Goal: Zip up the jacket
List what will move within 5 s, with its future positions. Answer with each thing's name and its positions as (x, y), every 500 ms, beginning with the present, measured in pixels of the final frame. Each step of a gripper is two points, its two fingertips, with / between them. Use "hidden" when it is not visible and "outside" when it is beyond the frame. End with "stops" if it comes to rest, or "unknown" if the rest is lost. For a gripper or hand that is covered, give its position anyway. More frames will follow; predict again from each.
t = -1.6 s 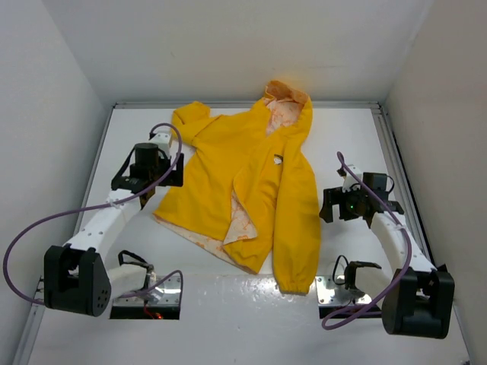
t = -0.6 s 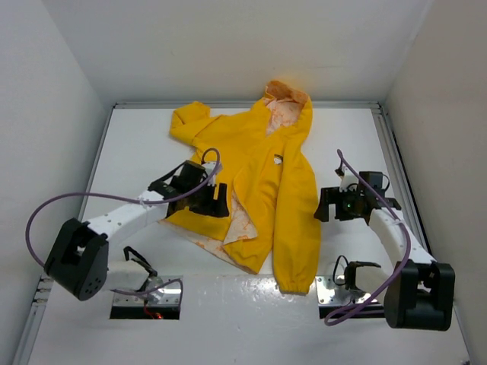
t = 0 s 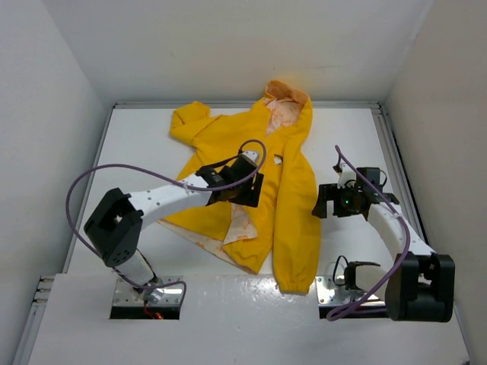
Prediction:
robot's left gripper: (236, 196)/(255, 201) (230, 201)/(247, 206) (242, 210)/(242, 210) (277, 184)/(277, 184) (293, 182)/(293, 182) (265, 176)/(274, 182) (224, 213)/(225, 230) (230, 229)/(228, 241) (233, 236)/(231, 247) (233, 236)/(232, 241) (236, 225)/(236, 225)
robot's right gripper: (313, 212)/(334, 210) (313, 212)/(335, 210) (312, 211)/(333, 209) (289, 203)/(300, 200) (282, 207)/(287, 205) (288, 215)/(289, 215) (299, 243)/(312, 240) (293, 229)/(302, 228) (290, 224)/(297, 225) (290, 223)/(296, 223) (285, 219)/(291, 220)

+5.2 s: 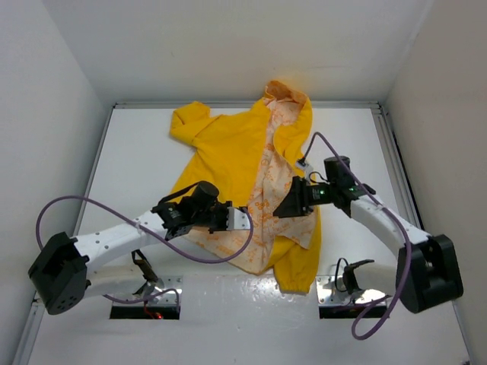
robot's left gripper: (236, 220)/(236, 220) (235, 211)/(235, 211) (235, 213)/(235, 213) (232, 211)/(232, 211) (228, 216)/(228, 216) (227, 215)/(227, 215) (207, 194)/(223, 219) (211, 193)/(225, 199) (217, 194)/(225, 198) stops
robot's right gripper: (273, 213)/(278, 215) (243, 209)/(247, 214) (236, 200)/(240, 207) (234, 204)/(234, 204) (234, 196)/(236, 200) (229, 205)/(230, 207) (227, 192)/(228, 193) (221, 186)/(221, 186) (220, 185)/(220, 185) stops

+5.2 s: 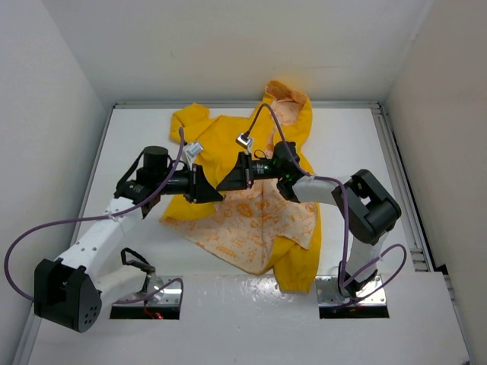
robot's left gripper: (221, 196)/(222, 197) (221, 200)/(221, 200) (216, 200)/(216, 200) (213, 196)/(213, 196) (212, 194)/(212, 194) (211, 192)/(211, 192) (210, 189)/(210, 189) (212, 191)/(212, 191) stops
robot's right gripper: (217, 187)/(217, 187) (216, 188)/(217, 189) (268, 192)/(272, 191) (308, 244)/(316, 245) (308, 235)/(315, 236) (307, 211)/(308, 211) (283, 207)/(283, 207) (299, 226)/(299, 226) (262, 243)/(269, 236) (274, 229)/(290, 223) (273, 247)/(292, 238)

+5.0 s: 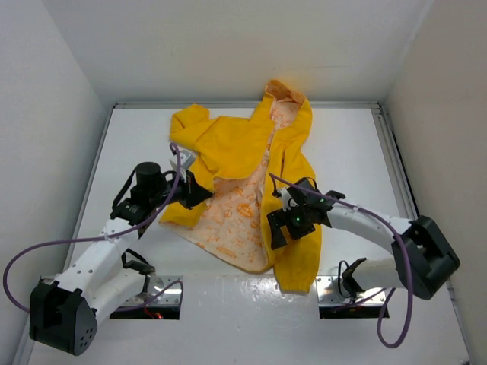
yellow hooded jacket: (250, 185) (250, 185) (250, 185) (262, 178) (262, 180) stops
robot's right gripper: (273, 247)/(292, 238) (263, 250)/(282, 243) (271, 241)/(271, 241) (317, 218)/(317, 218) (301, 212)/(301, 212) (308, 237)/(310, 237) (301, 242)/(309, 240) (299, 248)/(311, 247) (301, 252)/(311, 252) (297, 249)/(304, 250) (296, 251)/(303, 252)

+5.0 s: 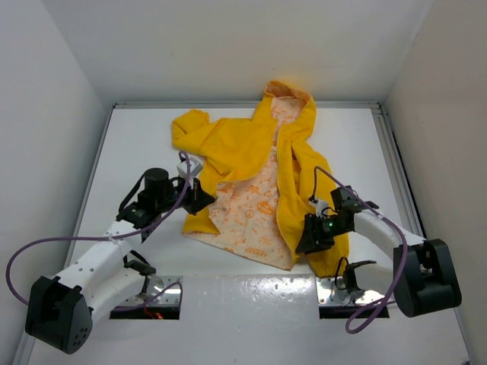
robot's left gripper: (214, 198)/(214, 198) (214, 199)/(214, 199) (217, 201)/(217, 201) (217, 201)/(217, 201) (217, 200)/(217, 200) (216, 200)/(216, 200) (216, 200)/(216, 200) (216, 200)/(216, 200) (216, 200)/(216, 200) (216, 201)/(216, 201) (228, 207)/(228, 207)
robot's right gripper: (296, 251)/(303, 252) (297, 250)/(299, 250) (290, 232)/(290, 232) (297, 242)/(305, 244) (298, 234)/(306, 232) (294, 247)/(307, 243) (292, 241)/(302, 238) (291, 244)/(303, 241) (290, 248)/(296, 246) (286, 242)/(286, 242) (277, 204)/(277, 204)

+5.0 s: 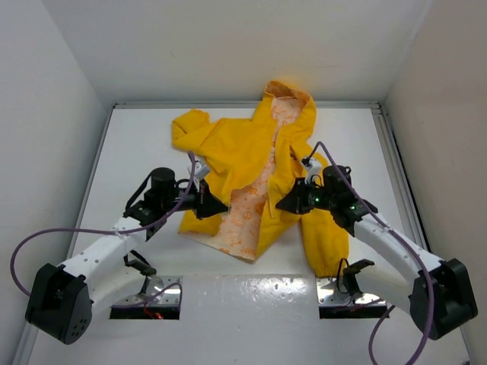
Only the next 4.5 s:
robot's left gripper: (228, 207)/(228, 207) (227, 208)/(227, 208) (236, 210)/(236, 210) (242, 206)/(242, 206) (243, 205)/(243, 205) (243, 203)/(243, 203) stops
robot's right gripper: (277, 205)/(277, 204) (299, 224)/(299, 224) (272, 198)/(272, 198) (261, 189)/(262, 189) (259, 190)/(260, 190) (260, 187)/(260, 187) (258, 189)/(258, 189) stops

